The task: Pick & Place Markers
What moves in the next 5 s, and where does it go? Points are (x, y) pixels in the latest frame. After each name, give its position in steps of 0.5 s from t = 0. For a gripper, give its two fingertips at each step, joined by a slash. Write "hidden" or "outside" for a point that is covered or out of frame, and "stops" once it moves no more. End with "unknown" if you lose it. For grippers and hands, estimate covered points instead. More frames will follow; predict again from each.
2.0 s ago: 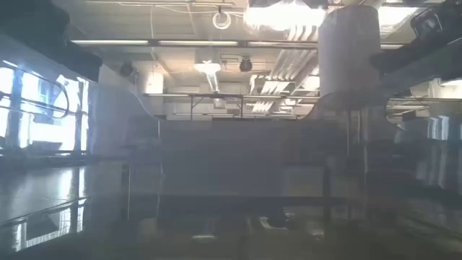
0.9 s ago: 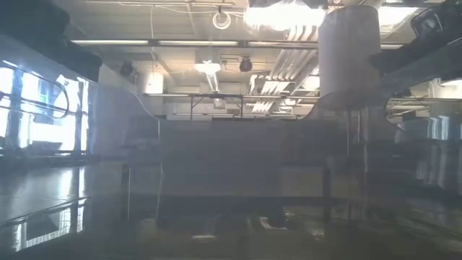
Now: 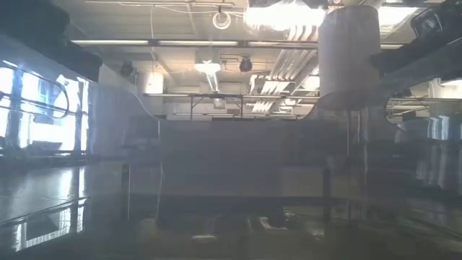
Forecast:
left gripper: (97, 81)/(102, 61) (97, 81)/(102, 61) (97, 81)/(103, 61) (98, 72)/(120, 55) (100, 63)/(137, 49) (106, 67)/(149, 57) (119, 91)/(152, 84) (131, 115)/(155, 112) (138, 134)/(156, 133) (136, 145)/(154, 144) (137, 152)/(150, 151)

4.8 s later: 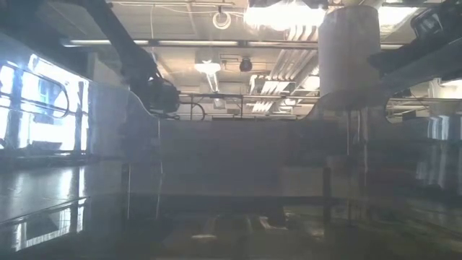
left gripper: (134, 152)/(153, 150) (142, 153)/(147, 152) (150, 121)/(154, 121) (192, 92)/(197, 89) (206, 125)/(212, 124) (212, 146)/(223, 146) (208, 96)/(237, 98) (194, 52)/(238, 55) (147, 35)/(200, 31) (137, 26)/(189, 18) (122, 33)/(170, 26)

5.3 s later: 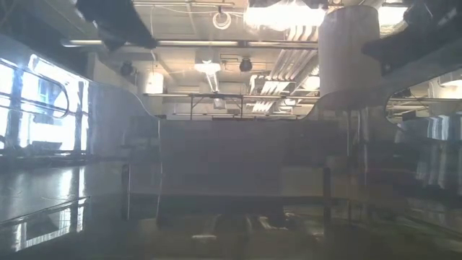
left gripper: (111, 51)/(154, 47) (83, 67)/(117, 48) (76, 73)/(91, 45) stops
right gripper: (362, 49)/(382, 74) (324, 36)/(368, 50) (328, 51)/(383, 32) outside outside outside outside outside outside outside (277, 17)/(284, 19)

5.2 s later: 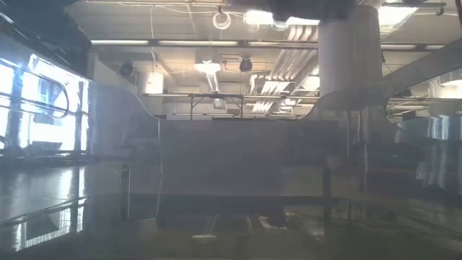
left gripper: (78, 72)/(91, 43) (78, 72)/(91, 44) (78, 72)/(90, 45) (80, 72)/(101, 46) (82, 73)/(108, 49) (76, 74)/(98, 58) (40, 59)/(59, 43) (11, 51)/(29, 35) outside outside outside
right gripper: (277, 17)/(284, 19) (271, 46)/(313, 39) (266, 14)/(326, 19) (305, 25)/(360, 44) (339, 38)/(385, 67) (349, 52)/(374, 79) (350, 50)/(366, 81) (347, 52)/(364, 83) stops

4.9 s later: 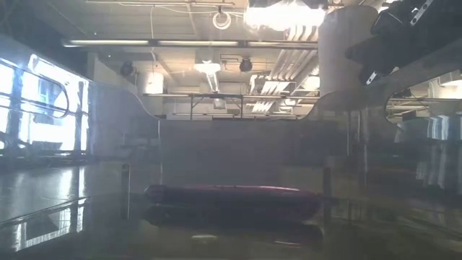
left gripper: outside outside outside outside outside outside outside (81, 81)/(87, 77) (165, 92)/(172, 89) (188, 119)/(195, 118) (191, 115)/(196, 114)
right gripper: (346, 53)/(365, 84) (346, 53)/(365, 84) (346, 53)/(364, 84) (346, 53)/(364, 84) (346, 54)/(364, 84) (346, 56)/(364, 84) (348, 56)/(364, 84) (349, 55)/(364, 84) (345, 58)/(364, 84) (339, 65)/(364, 84) (336, 68)/(365, 84)

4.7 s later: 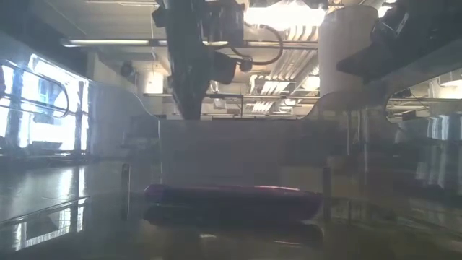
left gripper: (189, 131)/(196, 131) (192, 104)/(197, 103) (180, 73)/(184, 72) (129, 74)/(134, 72) (88, 75)/(93, 72) (81, 70)/(86, 65) (82, 69)/(87, 65) (82, 69)/(87, 65) (82, 69)/(87, 65) (90, 69)/(95, 65) (100, 69)/(105, 65)
right gripper: (336, 67)/(365, 84) (336, 68)/(365, 84) (336, 68)/(365, 84) (334, 67)/(365, 83) (337, 69)/(367, 83) (339, 101)/(368, 107) (349, 145)/(375, 148) (358, 160)/(373, 162) (362, 161)/(370, 161) (361, 136)/(367, 137) (359, 105)/(365, 106)

